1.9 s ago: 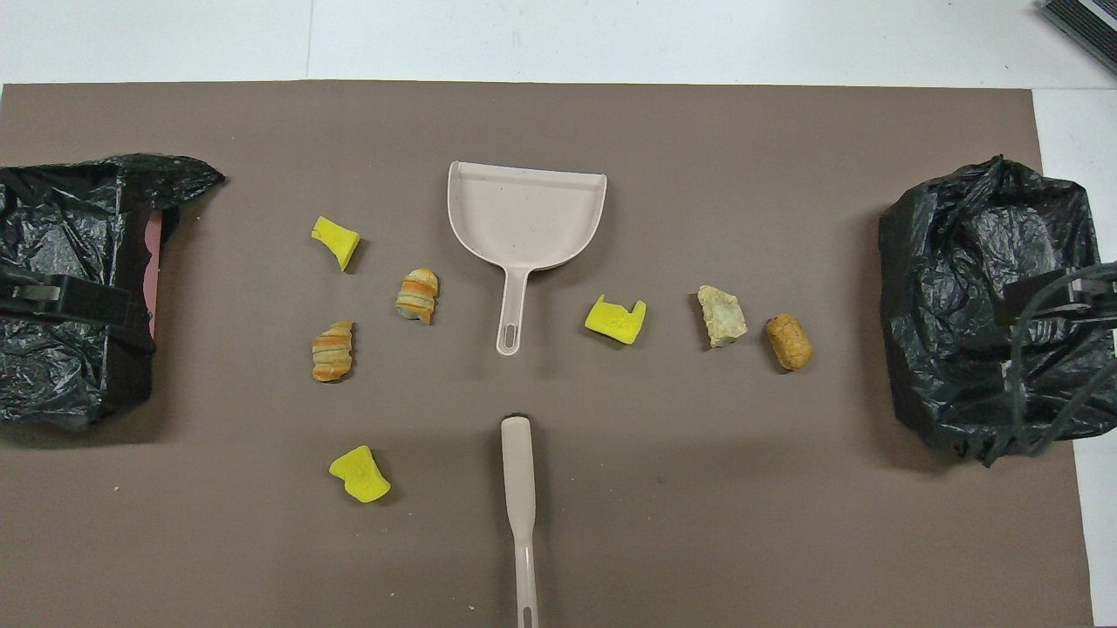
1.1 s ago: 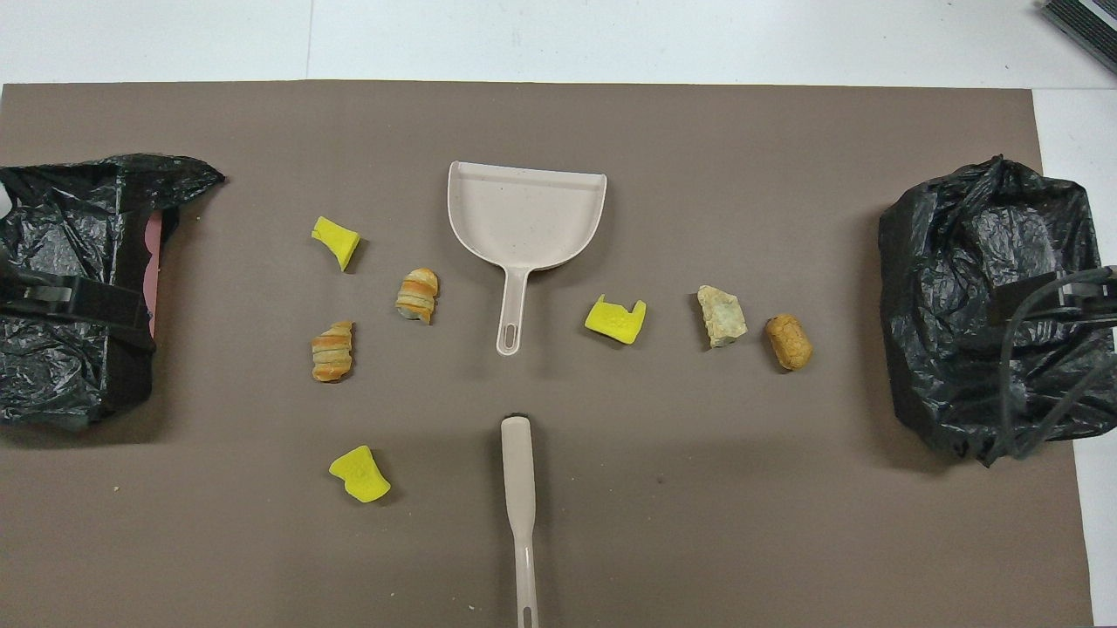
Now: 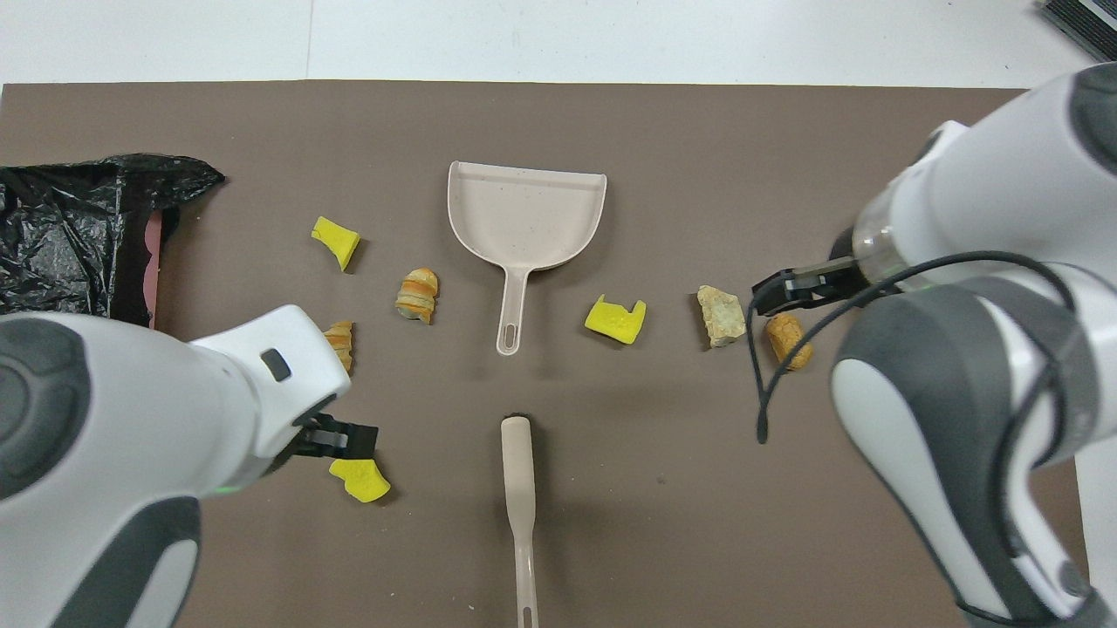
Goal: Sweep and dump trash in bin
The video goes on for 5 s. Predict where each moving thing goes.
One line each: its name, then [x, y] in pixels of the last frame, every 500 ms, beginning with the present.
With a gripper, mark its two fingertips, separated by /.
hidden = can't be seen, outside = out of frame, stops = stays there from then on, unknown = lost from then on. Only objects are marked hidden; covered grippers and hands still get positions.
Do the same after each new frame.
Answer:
beige dustpan: [525, 235] [525, 235] [525, 235] [525, 235] [527, 234] [536, 219] [549, 193] [552, 242] [549, 293] [545, 331] [554, 338]
beige hand brush: [520, 520] [520, 520] [520, 520] [520, 520] [524, 520] [521, 511] [453, 458] [335, 352] [271, 280] [262, 256] [304, 280]
small yellow sponge piece: [337, 241] [337, 241] [337, 241] [337, 241] [337, 241] [337, 241] [337, 241] [337, 241] [336, 241] [334, 241] [368, 259]
short striped croissant piece: [417, 295] [417, 295] [417, 295] [417, 295] [417, 295] [417, 295] [417, 295] [417, 295] [417, 295] [417, 295] [436, 308]
robot's left gripper: [347, 433]/[253, 419] [434, 530]/[350, 513] [521, 562]/[447, 552] [562, 583]/[495, 576] [544, 583]/[515, 580] [533, 591]/[514, 588] [450, 507]/[428, 506] [313, 406]/[290, 405] [267, 322]/[247, 318] [248, 306]/[230, 299] [274, 326]/[257, 318]
robot's right gripper: [856, 288]/[773, 304] [707, 275]/[636, 282] [604, 285]/[536, 279] [568, 297]/[503, 289] [546, 312]/[498, 308] [540, 291]/[518, 290] [612, 257]/[587, 262] [651, 284]/[633, 301] [655, 306]/[650, 330] [623, 320]/[622, 343] [643, 320]/[642, 342]

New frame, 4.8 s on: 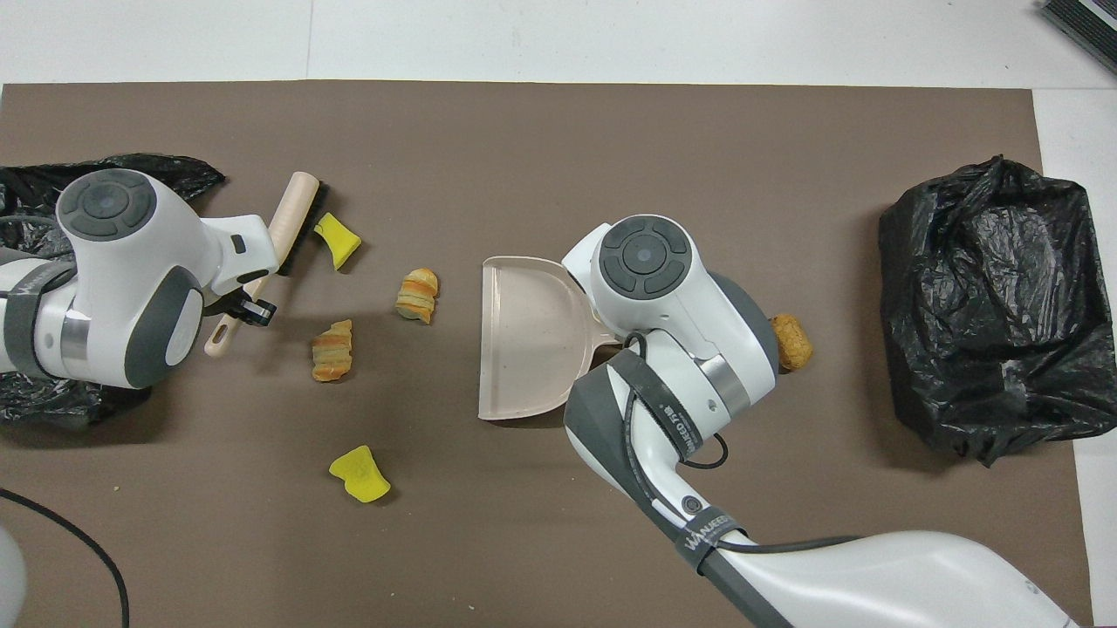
beige hand brush: [267, 262] [375, 317] [457, 362] [441, 378] [339, 383] [277, 401] [343, 406] [447, 421] [474, 439] [416, 494] [368, 544]
small yellow sponge piece: [339, 239] [426, 297] [499, 339] [528, 351] [520, 354] stops
short striped croissant piece: [417, 295] [473, 332] [532, 360] [568, 368] [565, 370] stops
long striped croissant piece: [332, 351] hidden hidden hidden hidden [332, 351] [383, 348] [467, 346] [487, 348] stops
robot's left gripper: [250, 315]/[232, 307] [336, 361]/[321, 351] [450, 425]/[434, 416] [445, 434]/[426, 429] [329, 440]/[306, 441] [291, 456]/[270, 462] [349, 447]/[329, 451] [481, 475]/[461, 476] [500, 493]/[479, 494] [438, 544]/[416, 552] [403, 587]/[383, 602]

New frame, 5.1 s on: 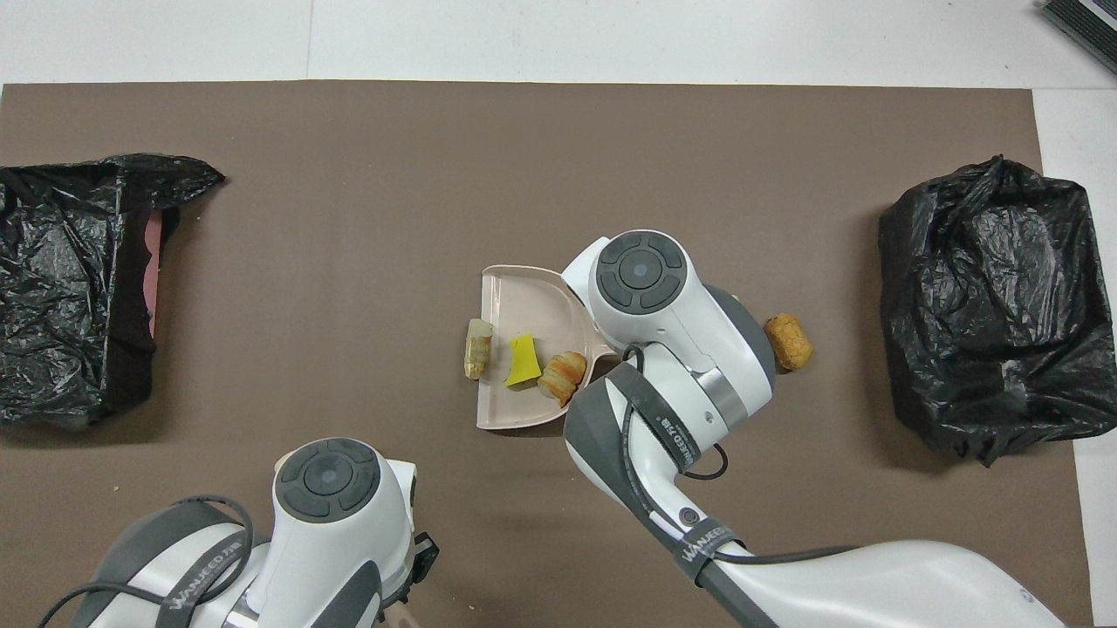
beige dustpan: [550, 347] [551, 348] [552, 349] [552, 349] [552, 349] [553, 346] [550, 329] [560, 314] [600, 302] [750, 276] [926, 249]
beige hand brush: [358, 555] [360, 550] [380, 517] [424, 462] [471, 418] [516, 430] [492, 452] [461, 446] [437, 458] [463, 500] [507, 528]
small yellow sponge piece: [522, 359] [523, 361] [524, 361] [524, 361] [535, 353] [564, 336] [556, 320] [565, 304] [606, 288] [755, 264] [931, 241]
short striped croissant piece: [562, 375] [562, 376] [562, 377] [562, 377] [564, 377] [564, 372] [557, 362] [568, 347] [611, 333] [760, 314] [929, 296]
long striped croissant piece: [478, 349] [478, 349] [478, 349] [481, 348] [497, 332] [519, 300] [515, 290] [526, 275] [563, 262] [706, 237] [878, 207]
yellow sponge piece with green back: hidden [360, 473] [380, 449] [428, 399] [482, 359] [535, 343] [518, 345] [521, 333] [560, 325] [709, 304] [878, 280]
robot's left gripper: [399, 594]/[380, 610] [403, 597]/[386, 613] [420, 559]/[404, 572] [473, 492]/[456, 502] [509, 462]/[491, 469] [545, 479]/[526, 483] [517, 506]/[496, 511] [480, 501]/[459, 504] [456, 516]/[434, 519] [489, 565]/[468, 568] [526, 594]/[506, 596]
robot's right gripper: [639, 332]/[638, 353] [639, 332]/[639, 354] [639, 333]/[639, 354] [639, 333]/[639, 355] [641, 333]/[640, 355] [641, 330]/[641, 352] [636, 320]/[635, 341] [642, 307]/[640, 330] [698, 282]/[698, 305] [853, 253]/[853, 277] [1061, 244]/[1059, 271]

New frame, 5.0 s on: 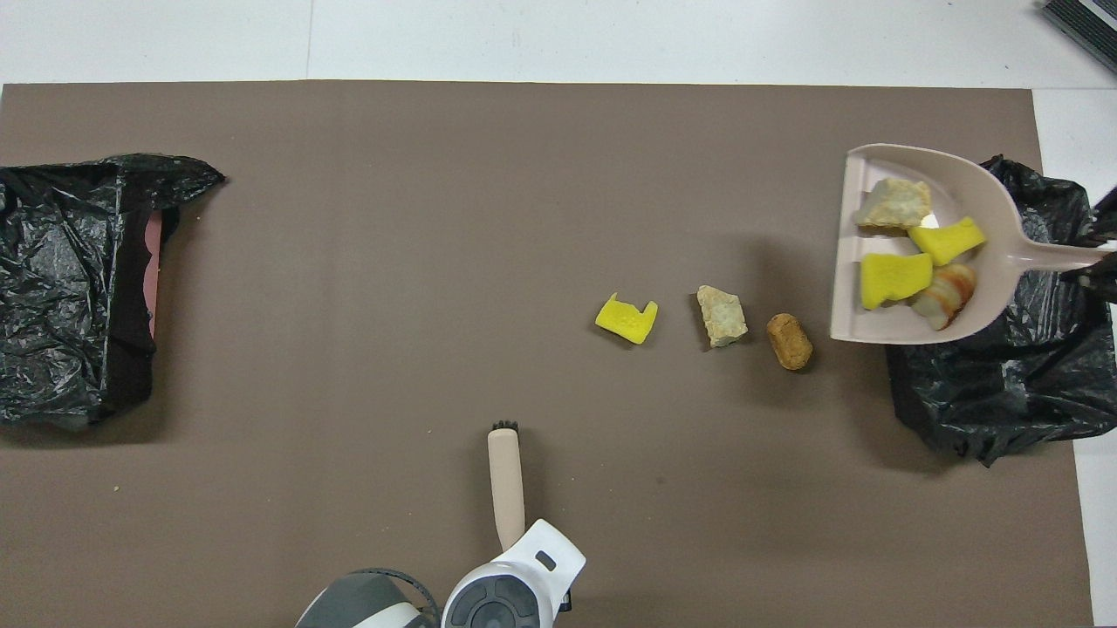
beige dustpan: [943, 246] [1084, 267] [1106, 272] [1110, 280] [1103, 277] [1041, 256] [900, 228] [797, 212] [668, 227] [588, 241] [558, 252]
small yellow sponge piece: [948, 239] [1100, 265] [1112, 275] [1062, 322] [1039, 349] [1039, 346] hidden hidden hidden [1038, 345] [1038, 345]
short striped croissant piece: [944, 295] [1098, 319] [1106, 330] [1017, 371] [976, 391] [976, 391] [976, 391] hidden hidden [976, 391] [976, 391]
long striped croissant piece: [894, 204] [1058, 225] [1078, 242] [1038, 229] [1019, 223] hidden [1019, 223] hidden hidden [1019, 223] [1019, 223]
yellow sponge piece with green back: [894, 277] [1049, 298] [1059, 302] [994, 293] [963, 290] hidden [963, 290] hidden hidden [963, 290] [963, 290]
robot's left gripper: [526, 596]/[507, 597] [530, 603]/[510, 605] [542, 604]/[505, 607] [551, 578]/[482, 579] [453, 425]/[378, 423] [306, 316]/[223, 304] [203, 278]/[106, 262] [134, 262]/[32, 244] [132, 266]/[30, 248] stops
robot's right gripper: [1085, 246]/[1083, 272] outside outside outside outside outside [1031, 255]/[1020, 281] [880, 286]/[858, 301] [710, 316]/[686, 321] [578, 334]/[556, 335] [563, 326]/[526, 325]

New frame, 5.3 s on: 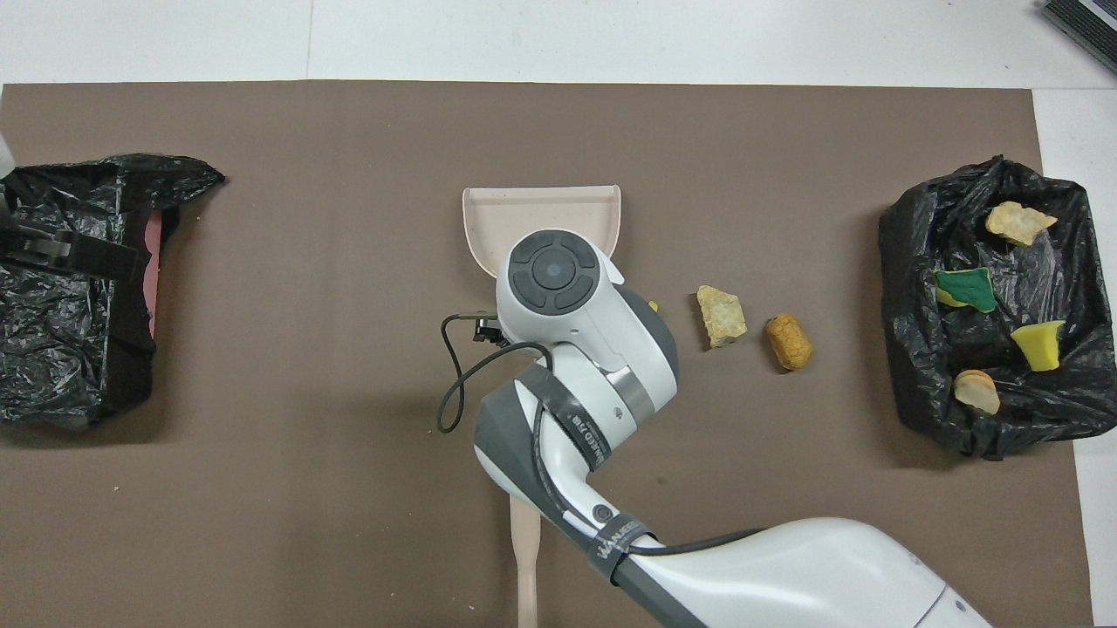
beige dustpan: [543, 258] [543, 258] [543, 258] [543, 258] [543, 258] [540, 256] [527, 241] [504, 241] [478, 255] [476, 293] [492, 320]
beige hand brush: [525, 544] hidden [525, 544] [525, 544] [528, 543] [556, 535] [643, 515] [737, 458] [821, 399] [830, 396] [786, 395]
brown nugget: [789, 342] [789, 342] [789, 342] [789, 342] [789, 342] [789, 342] [789, 342] [789, 342] [789, 342] [782, 342] [744, 349]
robot's left gripper: [128, 268]/[27, 251] [164, 257]/[66, 237] [338, 237]/[256, 223] [490, 269]/[418, 263] [566, 319]/[500, 320] [568, 344]/[521, 346] [529, 328]/[507, 326] [441, 311]/[422, 298] [381, 301]/[371, 281] [364, 312]/[363, 290] [381, 334]/[380, 312]
robot's right gripper: [567, 341]/[504, 338] [538, 439]/[469, 432] [550, 555]/[481, 547] [558, 587]/[500, 582] [544, 591]/[521, 589] [558, 581]/[539, 578] [646, 561]/[625, 555] [763, 492]/[742, 488] [836, 431]/[816, 429] [848, 428]/[830, 428] [802, 424]/[784, 427]

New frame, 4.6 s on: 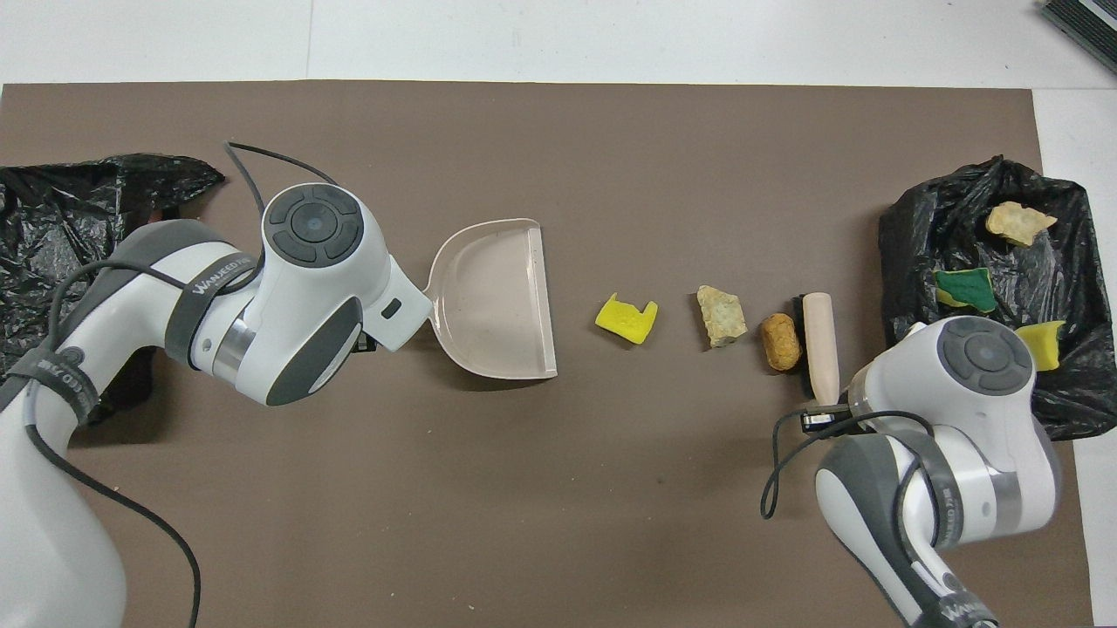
beige dustpan: [478, 302] [495, 326] [499, 335] [494, 337] [481, 338] [438, 327] [345, 297] [172, 287] [50, 272] [7, 284] hidden
beige hand brush: [827, 398] [774, 394] [698, 399] [616, 410] [569, 419] [597, 435] [551, 487] [525, 513] stops
notched yellow sponge piece: [627, 319] [627, 319] [587, 328] [523, 350] [466, 365] [423, 354] [333, 330] [162, 328] [38, 321] hidden hidden
pale bread chunk: [721, 316] [702, 312] [642, 309] [562, 318] [495, 324] [458, 311] [371, 279] [198, 269] [58, 257] [2, 258] hidden
brown nugget: [780, 342] [733, 351] [659, 356] [574, 372] [500, 383] [457, 374] [371, 348] [206, 341] [70, 331] [0, 335] hidden
robot's left gripper: [368, 317]/[367, 295] [385, 337]/[385, 315] [388, 346]/[389, 324] [385, 350]/[385, 328] [367, 346]/[368, 324] [329, 333]/[330, 311] [224, 312]/[223, 288] [25, 332]/[21, 307] outside outside outside
robot's right gripper: [843, 428]/[824, 428] [790, 422]/[773, 425] [715, 424]/[698, 428] [616, 438]/[599, 442] [577, 455]/[559, 459] [622, 462]/[603, 463] [565, 533]/[546, 535] [542, 551]/[521, 552] [585, 512]/[514, 515] [697, 414]/[616, 428] [861, 327]/[776, 344]

